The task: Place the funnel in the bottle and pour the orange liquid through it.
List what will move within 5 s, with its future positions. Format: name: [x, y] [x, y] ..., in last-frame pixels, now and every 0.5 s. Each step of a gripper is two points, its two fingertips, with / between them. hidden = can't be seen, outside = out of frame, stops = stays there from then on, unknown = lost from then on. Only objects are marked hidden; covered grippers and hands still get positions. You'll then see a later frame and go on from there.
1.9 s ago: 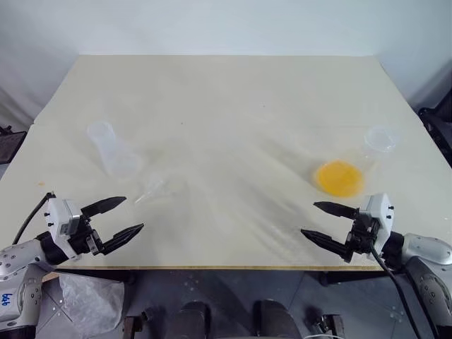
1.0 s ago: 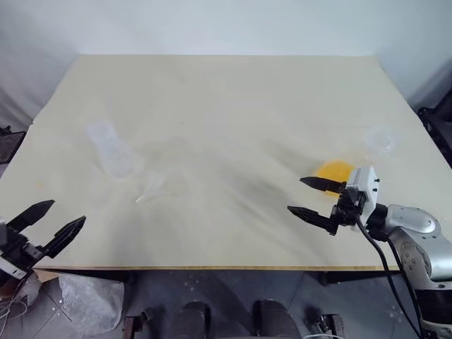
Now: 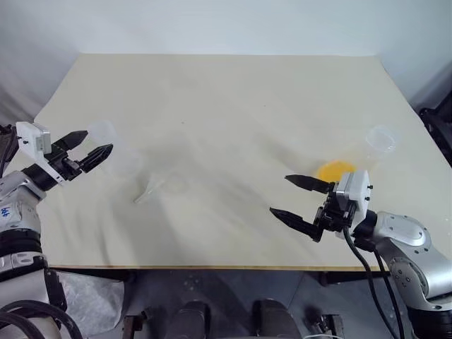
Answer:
frosted plastic conical flask: [114, 150] [114, 150] [116, 141] [170, 122] [227, 157] [257, 177] [262, 178] stops
clear funnel: [155, 184] [148, 183] [143, 182] [142, 182] hidden [145, 182] [145, 182] hidden hidden [147, 181] [148, 180]
left gripper: [88, 131]/[113, 145] [98, 126]/[120, 138] [105, 114]/[126, 126] [166, 96]/[181, 112] [232, 130]/[241, 150] [267, 153]/[273, 176] [273, 151]/[279, 181] [258, 152]/[261, 184] [195, 143]/[207, 170] [116, 166]/[140, 185] [86, 181]/[112, 196]
right gripper: [285, 177]/[269, 208] [286, 172]/[269, 202] [287, 171]/[270, 201] [299, 173]/[283, 204] [315, 182]/[297, 212] [322, 188]/[302, 217] [325, 186]/[304, 214] [327, 178]/[307, 208] [320, 178]/[304, 209] [310, 179]/[299, 213] [293, 175]/[284, 211]

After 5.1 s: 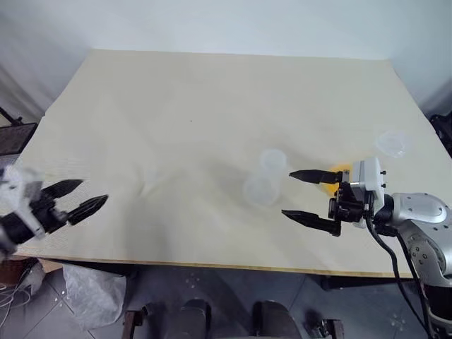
clear funnel: [148, 180] [143, 181] [143, 181] [143, 181] [144, 181] [156, 162] [184, 112] [225, 69] [257, 99] [282, 124] [280, 132]
left gripper: [83, 180]/[109, 196] [119, 184]/[141, 196] [134, 189]/[148, 198] [146, 189]/[157, 196] [148, 186]/[155, 192] [159, 168]/[162, 172] [192, 127]/[196, 132] [233, 91]/[237, 97] [261, 116]/[264, 123] [284, 138]/[285, 146] [280, 145]/[282, 152]
right gripper: [289, 174]/[281, 210] [288, 178]/[278, 215] [289, 178]/[279, 215] [290, 178]/[279, 214] [290, 177]/[279, 212] [295, 173]/[282, 208] [306, 165]/[290, 199] [314, 156]/[296, 191] [312, 156]/[292, 189] [309, 156]/[289, 188] [309, 159]/[288, 191]

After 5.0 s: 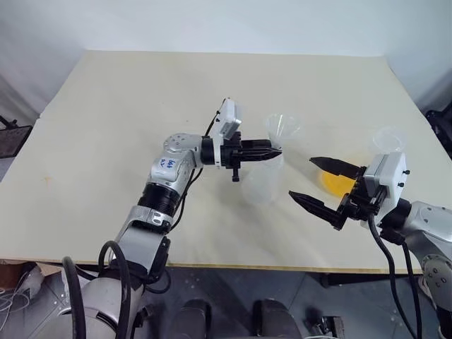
clear funnel: [280, 132] [278, 150] [276, 152] [274, 154] [273, 154] stops
large clear plastic bottle: [358, 163] [358, 163] [358, 163] [358, 163] [358, 163] [358, 163] [358, 163] [358, 163] [348, 160] [335, 157] [323, 153]
left gripper: [280, 145]/[282, 152] [282, 141]/[285, 162] [250, 138]/[253, 164] [217, 135]/[220, 167] [208, 147]/[211, 180] [213, 146]/[215, 181] [224, 147]/[225, 183] [221, 150]/[224, 186] [220, 148]/[223, 183] [220, 146]/[223, 180] [220, 143]/[223, 177]
right gripper: [309, 159]/[288, 191] [309, 162]/[289, 194] [328, 164]/[304, 194] [347, 166]/[320, 195] [384, 170]/[347, 189] [415, 169]/[372, 179] [402, 143]/[363, 149] [395, 131]/[357, 137] [379, 126]/[341, 134] [358, 120]/[322, 134] [338, 114]/[302, 133]

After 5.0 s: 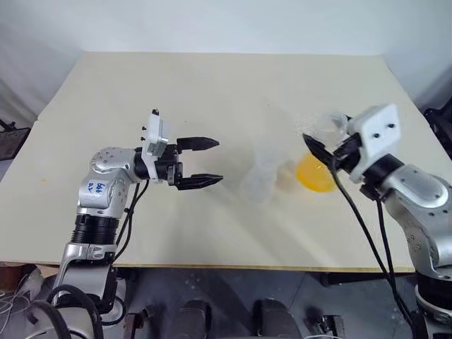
large clear plastic bottle: [323, 153] [321, 133] [324, 119] [328, 109] [329, 108] [330, 106] [331, 101] [332, 98] [333, 93] stops
left gripper: [220, 143]/[223, 177] [226, 143]/[229, 177] [230, 140]/[233, 174] [234, 138]/[237, 172] stops
right gripper: [338, 114]/[302, 133] [317, 101]/[293, 127] [301, 97]/[291, 128] [287, 96]/[289, 131] [284, 101]/[290, 135] [283, 103]/[290, 137] [282, 102]/[290, 136] [282, 102]/[291, 136] [281, 100]/[291, 133] [278, 100]/[289, 134] [278, 102]/[289, 136]

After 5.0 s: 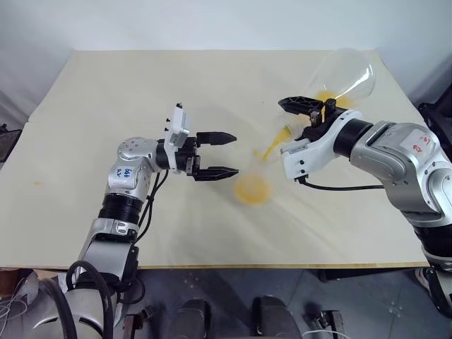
large clear plastic bottle: [331, 92] [328, 91] [327, 90] [327, 90] [326, 90] [325, 90] [324, 87] [324, 86] [324, 81] stops
left gripper: [237, 139]/[239, 171] [237, 142]/[239, 174] [237, 143]/[239, 175] [237, 142]/[240, 174] [238, 140]/[242, 173] [238, 138]/[241, 172] [237, 137]/[240, 170] [238, 132]/[241, 166] [238, 130]/[240, 165] [236, 124]/[239, 160] [235, 125]/[237, 162]
right gripper: [278, 102]/[289, 136] [275, 103]/[287, 136] [274, 103]/[286, 136] [274, 104]/[286, 136] [273, 105]/[286, 137] [272, 106]/[285, 138] [270, 104]/[284, 137] [269, 104]/[283, 136] stops

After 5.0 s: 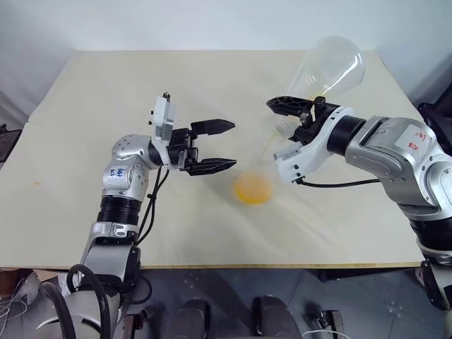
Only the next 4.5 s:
large clear plastic bottle: [321, 81] [321, 80] [320, 73] [320, 75] [319, 75] [320, 95] [346, 117] [360, 153] [366, 156] [366, 158]
left gripper: [235, 125]/[237, 162] [235, 125]/[237, 162] [235, 126]/[237, 162] [235, 126]/[237, 162] [235, 126]/[236, 162] [231, 128]/[233, 162] [226, 127]/[229, 161] [222, 128]/[225, 161] [218, 127]/[223, 159] [208, 133]/[215, 162]
right gripper: [266, 103]/[282, 134] [265, 102]/[281, 134] [263, 99]/[280, 131] [264, 101]/[281, 132] [264, 102]/[281, 133] [278, 90]/[283, 125] [346, 84]/[321, 110] [393, 119]/[357, 124] [408, 129]/[359, 135] [413, 138]/[363, 149]

